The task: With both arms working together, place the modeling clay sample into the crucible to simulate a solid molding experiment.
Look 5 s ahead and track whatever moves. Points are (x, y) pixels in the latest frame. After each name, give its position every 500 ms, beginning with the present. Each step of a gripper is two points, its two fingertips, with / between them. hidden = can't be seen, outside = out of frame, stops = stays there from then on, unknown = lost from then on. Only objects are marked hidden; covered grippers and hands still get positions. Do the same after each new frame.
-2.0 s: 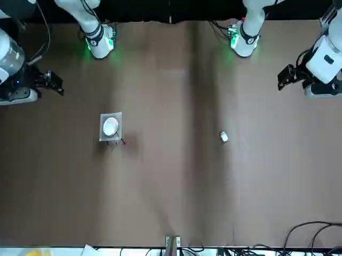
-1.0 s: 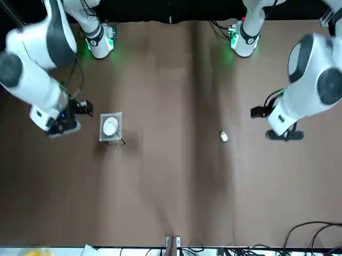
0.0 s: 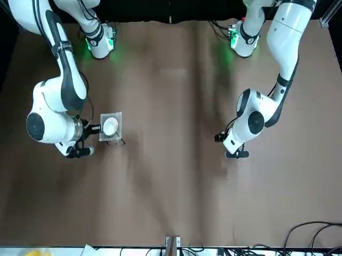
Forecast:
white ceramic crucible: (111, 126) (111, 126) (111, 126) (111, 127) (111, 127) (111, 127) (111, 127) (111, 127) (110, 125) (124, 121) (147, 117)
white modeling clay piece: (224, 137) (224, 137) (224, 137) (224, 136) (224, 136) (225, 136) (226, 136) (223, 133) (216, 129) (207, 124) (198, 120)
left gripper: (104, 131)/(103, 126) (106, 131)/(105, 127) (106, 130)/(106, 127) (107, 130)/(107, 126) (108, 129)/(107, 125) (107, 129)/(107, 125) (108, 128)/(107, 125) (108, 127)/(108, 125) (107, 126)/(107, 123) (121, 122)/(120, 119) (144, 118)/(144, 115)
right gripper: (218, 141)/(217, 135) (218, 140)/(217, 134) (219, 140)/(218, 134) (221, 140)/(220, 135) (222, 140)/(221, 135) (223, 141)/(222, 136) (223, 141)/(223, 136) (219, 138)/(219, 133) (213, 134)/(212, 130) (205, 130)/(204, 126) (195, 126)/(195, 121)

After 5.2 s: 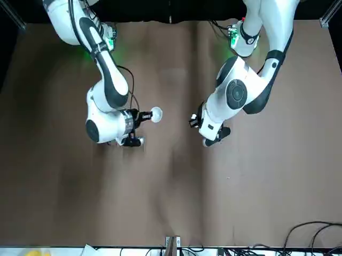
white ceramic crucible: (156, 115) (166, 113) (172, 115) (172, 114) (172, 114) (163, 121) (143, 133) (120, 128) (113, 127) (110, 126) (110, 126)
white modeling clay piece: (194, 118) (182, 114) (173, 111) (172, 112) (172, 112) (164, 118) (143, 130) (120, 126) (113, 124) (109, 124) (109, 123)
left gripper: (153, 116)/(153, 113) (162, 115)/(162, 112) (168, 116)/(168, 113) (169, 115)/(169, 113) (169, 115)/(169, 113) (161, 121)/(160, 118) (140, 133)/(139, 130) (117, 130)/(116, 127) (110, 128)/(109, 125) (105, 128)/(104, 125) (106, 127)/(105, 124)
right gripper: (192, 124)/(191, 119) (181, 121)/(180, 117) (172, 118)/(172, 114) (172, 123)/(171, 118) (176, 129)/(174, 124) (209, 138)/(208, 133) (248, 128)/(247, 122) (267, 111)/(266, 104) (276, 109)/(275, 103) (290, 103)/(289, 96) (292, 99)/(291, 92)

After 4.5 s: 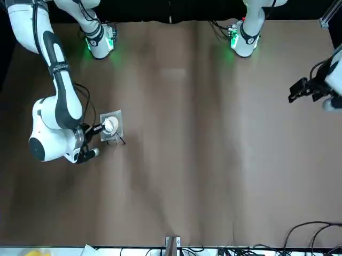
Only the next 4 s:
left gripper: (105, 128)/(104, 125) (106, 127)/(105, 124) (107, 126)/(106, 123) (108, 126)/(106, 123) (106, 127)/(105, 124) (105, 128)/(103, 124) (96, 125)/(94, 121) (74, 115)/(74, 110) (67, 102)/(66, 96)
right gripper: (290, 103)/(289, 97) (292, 99)/(291, 93) (294, 95)/(293, 89) (295, 93)/(294, 86) (294, 93)/(293, 86) (293, 93)/(292, 86) (292, 92)/(291, 85) (291, 90)/(290, 84) (290, 89)/(289, 82)

